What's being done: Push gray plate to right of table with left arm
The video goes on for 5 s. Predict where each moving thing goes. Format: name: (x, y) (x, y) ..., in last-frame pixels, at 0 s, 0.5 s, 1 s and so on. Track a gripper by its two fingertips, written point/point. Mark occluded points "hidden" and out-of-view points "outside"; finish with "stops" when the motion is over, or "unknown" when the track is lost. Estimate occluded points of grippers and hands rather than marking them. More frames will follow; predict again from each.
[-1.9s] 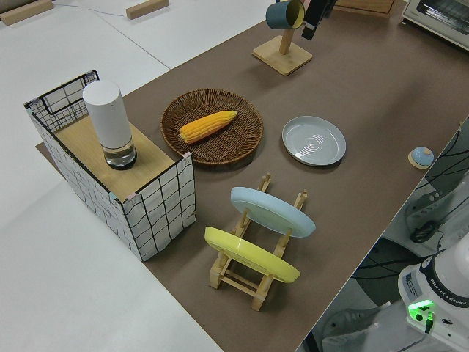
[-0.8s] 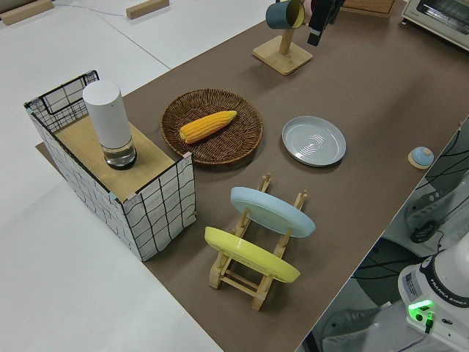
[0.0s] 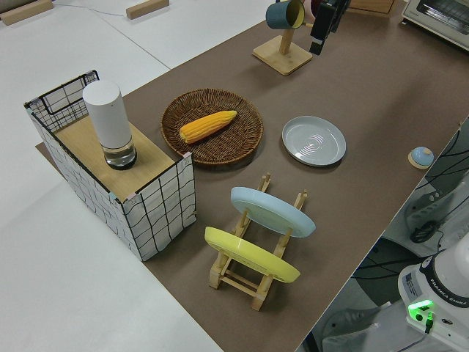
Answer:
gray plate: (314, 141) (314, 141) (314, 141) (314, 141) (314, 141) (314, 141) (315, 141) (317, 140) (329, 132) (342, 123) (354, 115)
black robot gripper: (314, 54)/(316, 53) (306, 76)/(308, 74) (299, 98)/(301, 95) (299, 124)/(301, 122) (301, 152)/(302, 150) (302, 166)/(304, 164) (304, 166)/(306, 164) (307, 166)/(309, 164) (320, 155)/(322, 153) (333, 145)/(335, 143) (346, 135)/(347, 132)

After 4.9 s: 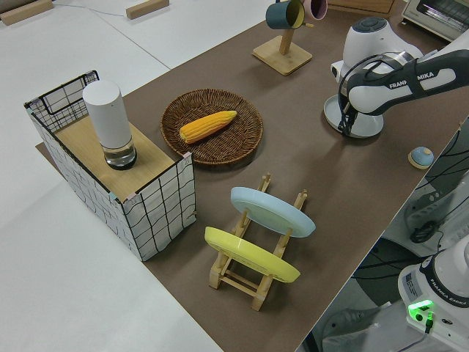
gray plate: (353, 116) (363, 106) (370, 98) (378, 91) (384, 84) (388, 81) stops
black robot gripper: (344, 136)/(346, 133) (355, 127)/(357, 125) (364, 119)/(366, 117) (373, 112)/(374, 109) (380, 105)/(381, 103) (381, 101)/(382, 99) (372, 101)/(373, 99) (362, 101)/(364, 98) (351, 95)/(353, 93) (338, 82)/(340, 80) (324, 69)/(326, 67)

